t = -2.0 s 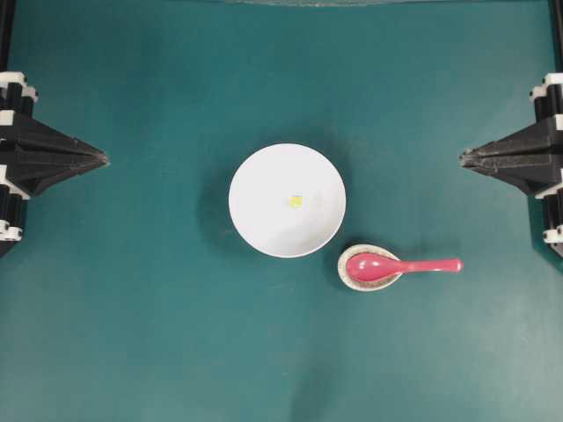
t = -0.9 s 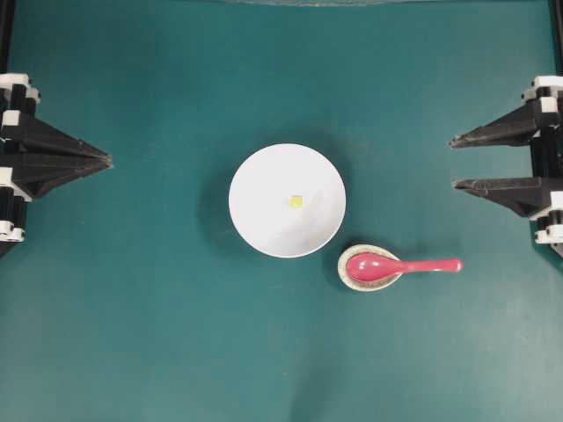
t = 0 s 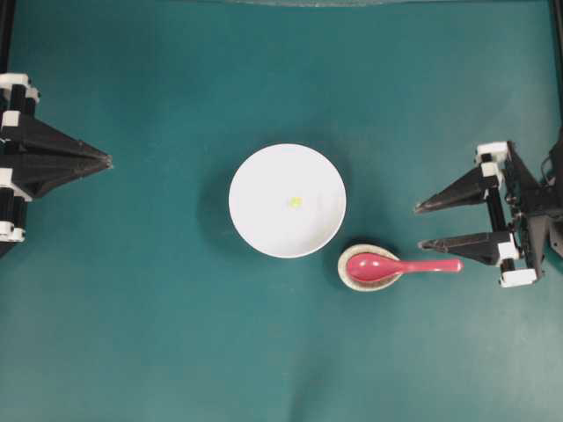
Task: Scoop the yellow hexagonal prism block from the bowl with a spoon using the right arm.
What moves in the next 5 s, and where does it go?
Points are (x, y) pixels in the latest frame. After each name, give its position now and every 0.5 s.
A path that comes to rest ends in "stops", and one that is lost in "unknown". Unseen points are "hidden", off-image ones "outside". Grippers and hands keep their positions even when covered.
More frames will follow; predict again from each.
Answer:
robot's right gripper: (439, 225) (435, 249) (426, 258) (425, 260) (427, 262) (427, 261) (427, 262) (426, 262) (422, 265) (426, 259) (425, 261)

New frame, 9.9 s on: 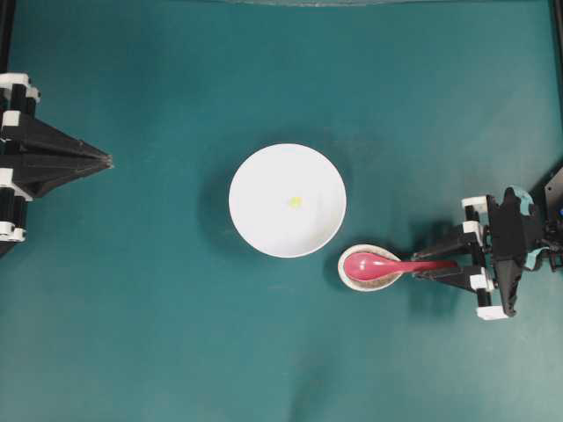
red spoon: (395, 266) (395, 266) (395, 266) (395, 268) (393, 268) (387, 259) (370, 239) (353, 219) (345, 200) (337, 193) (333, 192)
robot's right gripper: (431, 262) (430, 263) (429, 263) (429, 263) (429, 263) (426, 256) (408, 237) (390, 218) (384, 192) (376, 183) (362, 182)

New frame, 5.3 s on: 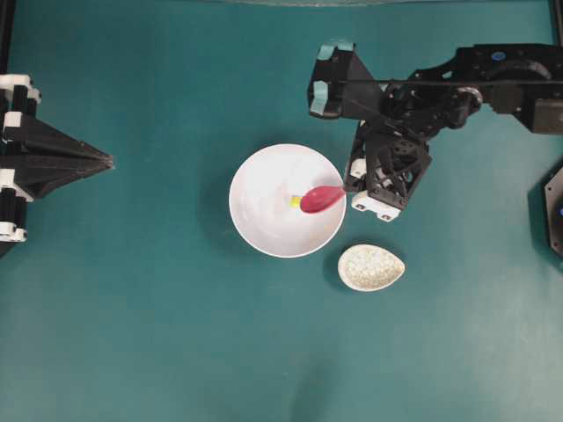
red spoon: (333, 195) (332, 197) (332, 199) (324, 195) (313, 193) (301, 197) (291, 200) (284, 196) (283, 193) (285, 191) (297, 190)
yellow hexagonal block: (296, 201) (296, 201) (296, 201) (290, 201) (279, 201) (269, 198) (259, 193) (257, 183) (270, 191) (286, 207) (286, 207)
robot's right gripper: (360, 181) (357, 179) (355, 183) (345, 181) (331, 179) (319, 187) (304, 181) (306, 183) (312, 183) (311, 178) (327, 177)

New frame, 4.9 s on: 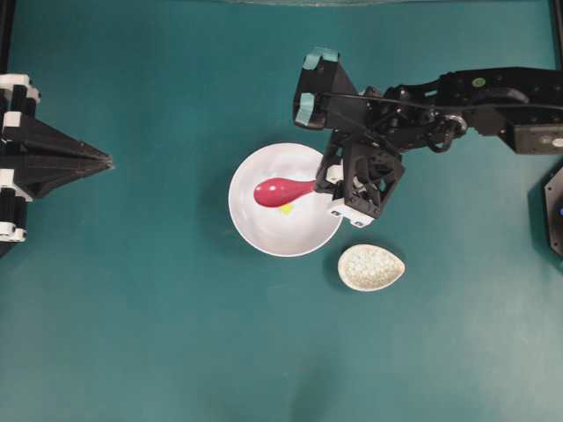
red spoon: (294, 189) (315, 194) (335, 199) (330, 200) (322, 202) (305, 195) (296, 191) stops
yellow hexagonal block: (286, 207) (286, 207) (286, 207) (286, 207) (286, 207) (288, 192) (281, 189) (277, 193) (277, 193) hidden hidden
robot's right gripper: (325, 177) (349, 180) (368, 187) (364, 190) (355, 193) (353, 191) (347, 153) (336, 156) (317, 161) (309, 171) (311, 175)

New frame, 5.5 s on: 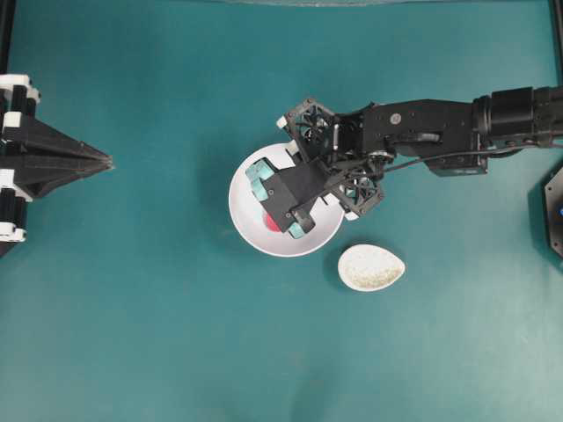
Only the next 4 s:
red spoon: (293, 193) (287, 193) (281, 193) (281, 200) (313, 224) (357, 249) (394, 260) (403, 259) (406, 257)
robot's right gripper: (309, 171) (311, 172) (310, 174) (312, 184) (347, 215) (394, 241) (441, 259) (450, 254) (449, 253)

